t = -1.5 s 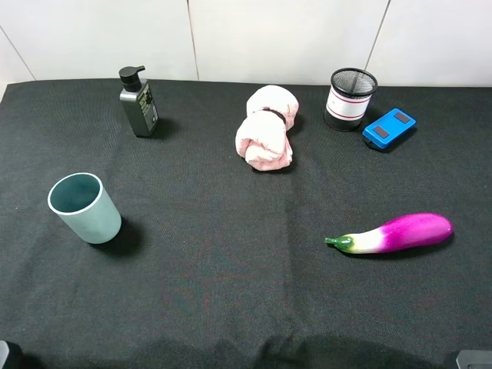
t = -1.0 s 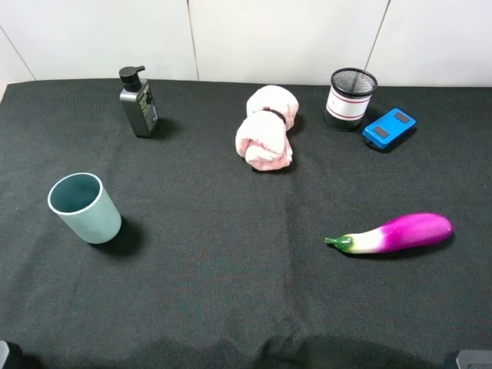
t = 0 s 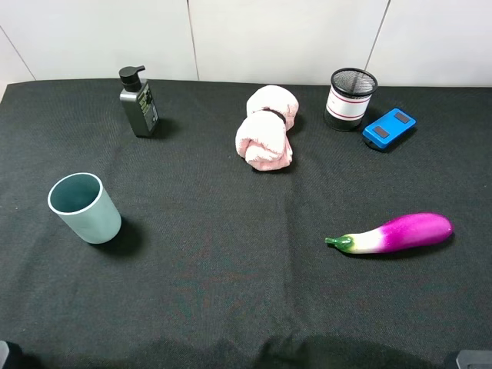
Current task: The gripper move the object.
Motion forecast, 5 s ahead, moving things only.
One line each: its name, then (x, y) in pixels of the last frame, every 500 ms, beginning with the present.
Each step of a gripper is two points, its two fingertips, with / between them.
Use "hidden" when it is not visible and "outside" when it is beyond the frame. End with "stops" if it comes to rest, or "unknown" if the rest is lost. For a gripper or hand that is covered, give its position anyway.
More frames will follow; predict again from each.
black robot gripper: outside outside outside outside (68, 198)/(68, 207) (84, 201)/(86, 211) (89, 202)/(95, 216) (92, 210)/(102, 229) (95, 215)/(115, 242) (101, 217)/(126, 245) (105, 221)/(125, 243)

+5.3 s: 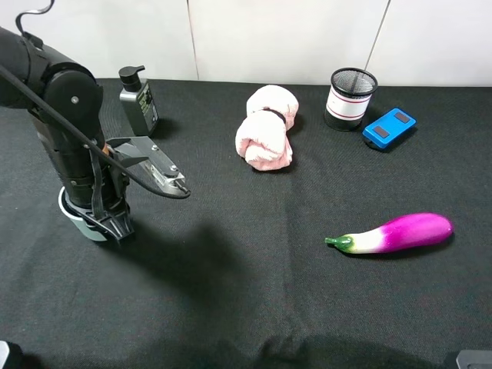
light teal cup: (92, 208) (94, 207) (90, 197) (85, 186) (78, 174) (87, 147) (110, 113) (138, 79) (180, 67) (204, 74) (209, 85)
black robot gripper: (110, 225)/(119, 236) (110, 223)/(114, 229) (107, 212)/(112, 217) (103, 200)/(108, 205) (99, 186)/(105, 192) (108, 161)/(113, 166) (129, 128)/(135, 132) (156, 93)/(161, 97) (194, 81)/(200, 85) (215, 87)/(221, 90) (220, 98)/(225, 101)

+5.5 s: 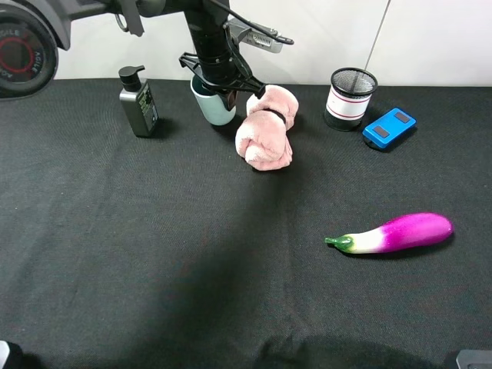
light teal cup: (214, 96) (218, 101) (222, 101) stops
black robot gripper: (224, 108)/(230, 111) (218, 108)/(237, 115) (212, 99)/(242, 110) (211, 84)/(246, 96) (213, 67)/(250, 80) (199, 53)/(239, 67) (175, 39)/(218, 57) (126, 61)/(156, 79) (56, 97)/(75, 115) (3, 123)/(18, 141) outside

